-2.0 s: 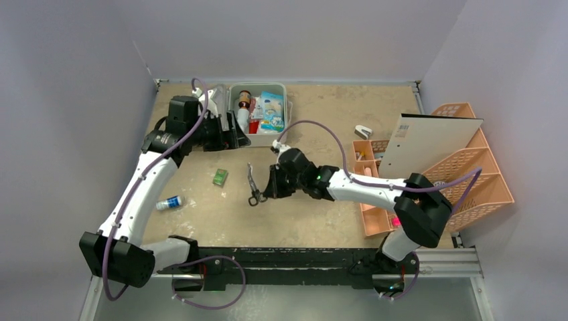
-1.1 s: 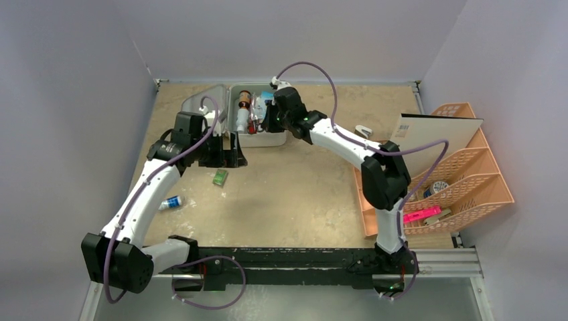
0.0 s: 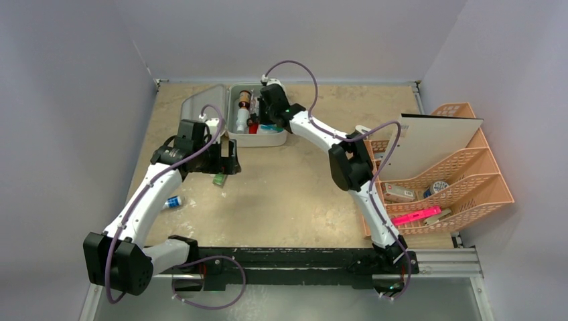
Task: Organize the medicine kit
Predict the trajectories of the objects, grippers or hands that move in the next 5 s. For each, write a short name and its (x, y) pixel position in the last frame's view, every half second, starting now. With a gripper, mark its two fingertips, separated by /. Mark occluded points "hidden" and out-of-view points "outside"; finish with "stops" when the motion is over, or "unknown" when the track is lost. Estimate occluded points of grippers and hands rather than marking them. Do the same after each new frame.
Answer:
small green box: (220, 177) (220, 177) (220, 177) (220, 177) (220, 177) (220, 177) (225, 168) (232, 156) hidden hidden (266, 128)
robot's left gripper: (216, 167)/(240, 169) (213, 167)/(239, 168) (208, 168)/(234, 168) (208, 171)/(232, 171) (211, 173)/(230, 175) (215, 177)/(231, 178) (220, 176)/(229, 177) (226, 164)/(234, 166) (248, 114)/(254, 117) (262, 119)/(267, 122) (268, 120)/(272, 124)
robot's right gripper: (260, 119)/(261, 118) (260, 122)/(264, 121) (253, 108)/(266, 107) (271, 131)/(293, 126) (287, 157)/(307, 152) (289, 157)/(309, 151) (290, 159)/(310, 153) (292, 161)/(311, 155) (301, 162)/(323, 154) (307, 160)/(330, 152) (302, 159)/(326, 152)

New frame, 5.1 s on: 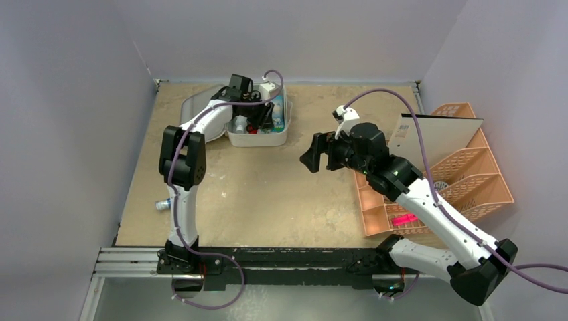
white bottle with blue label: (169, 203) (169, 203) (169, 203) hidden (169, 203) (169, 203) (169, 203) (169, 203) (166, 190) (166, 164) (215, 110)
robot's left gripper: (270, 122)/(274, 126) (275, 125)/(281, 130) (269, 120)/(278, 125) (218, 123)/(246, 121) (173, 171)/(188, 155) (166, 204)/(172, 184) (164, 208)/(166, 190) (166, 209)/(167, 195) (164, 205)/(165, 200) (164, 165)/(167, 160) (216, 100)/(220, 99)

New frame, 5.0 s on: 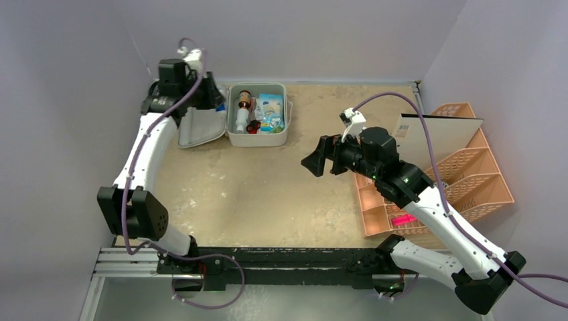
white bottle with blue label: (218, 106) hidden hidden hidden (257, 132) stops
robot's left gripper: (220, 99)/(225, 99) (251, 108)/(254, 112) (259, 124)/(259, 129) (259, 126)/(259, 136) (264, 121)/(264, 132) (273, 112)/(274, 114) (280, 124)/(281, 125) (284, 125)/(285, 126) (253, 98)/(270, 105) (192, 130)/(205, 117) (198, 139)/(203, 119)

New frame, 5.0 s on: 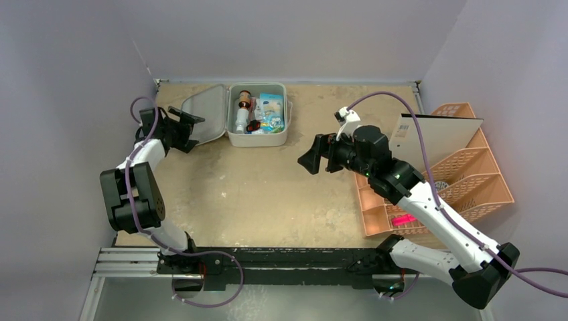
black-handled scissors: (254, 117) (254, 117) (254, 117) (250, 121) (242, 131) (240, 134) (240, 134) hidden hidden hidden hidden
small green box: (276, 129) (276, 129) (276, 129) (271, 135) (262, 148) (259, 151) (260, 151) hidden hidden hidden hidden
white bottle with blue label: (257, 132) (257, 132) (256, 132) (251, 136) (240, 148) (237, 151) (238, 151) hidden hidden hidden hidden
grey medicine case with hinged lid: (235, 115) (235, 115) (235, 115) (228, 116) (220, 119) (223, 118) (233, 121) (241, 125) (245, 129) stops
robot's left gripper: (198, 139)/(203, 119) (202, 144)/(203, 124) (205, 137)/(205, 127) (194, 125)/(195, 124) (183, 127)/(185, 126) (186, 127)/(196, 121) (201, 120)/(210, 115) (218, 120)/(226, 116) (213, 117)/(221, 113) (203, 134)/(208, 127) (202, 147)/(204, 138)
robot's right gripper: (299, 159)/(321, 153) (297, 161)/(318, 155) (293, 163)/(314, 158) (293, 163)/(314, 158) (293, 163)/(314, 158) (295, 162)/(315, 157) (295, 162)/(315, 158) (295, 162)/(316, 158) (290, 154)/(312, 152) (264, 135)/(284, 136) (260, 140)/(280, 140)

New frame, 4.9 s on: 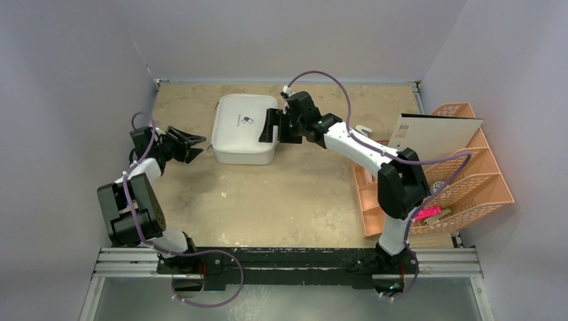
robot's left gripper: (202, 147)/(204, 138) (205, 151)/(206, 138) (208, 150)/(207, 137) (209, 143)/(209, 142) (208, 149)/(208, 149) (215, 155)/(215, 154) (232, 165)/(232, 165) (229, 158)/(235, 153) (203, 143)/(208, 139) (212, 151)/(214, 149) (218, 154)/(219, 153)
robot's right gripper: (260, 140)/(280, 140) (258, 139)/(277, 140) (257, 144)/(276, 145) (256, 148)/(275, 148) (256, 150)/(273, 151) (256, 142)/(274, 144) (259, 138)/(277, 140) (259, 141)/(281, 142) (249, 143)/(269, 142) (225, 161)/(241, 163) (214, 155)/(228, 159)

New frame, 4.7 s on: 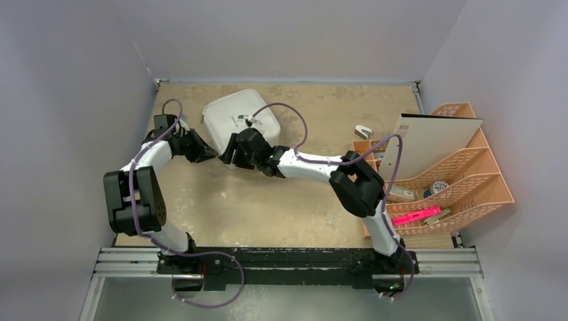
grey medicine case with hinged lid: (240, 129) (240, 126) (241, 126) (241, 124) (242, 121) (242, 119) (244, 119) (248, 121) (264, 129) stops
robot's left gripper: (215, 154)/(217, 153) (218, 153)/(219, 152) (220, 153)/(221, 152) (209, 155)/(210, 153) (192, 150)/(197, 144) (192, 128)/(199, 121) (212, 122)/(221, 115) (222, 130)/(224, 127) (241, 142)/(243, 140) stops
robot's right gripper: (221, 159)/(236, 162) (211, 154)/(224, 159) (213, 156)/(223, 160) (217, 157)/(226, 160) (218, 150)/(226, 154) (240, 147)/(240, 147) (264, 135)/(269, 137) (263, 155)/(272, 156) (252, 162)/(264, 162) (258, 165)/(270, 165) (266, 165)/(266, 165)

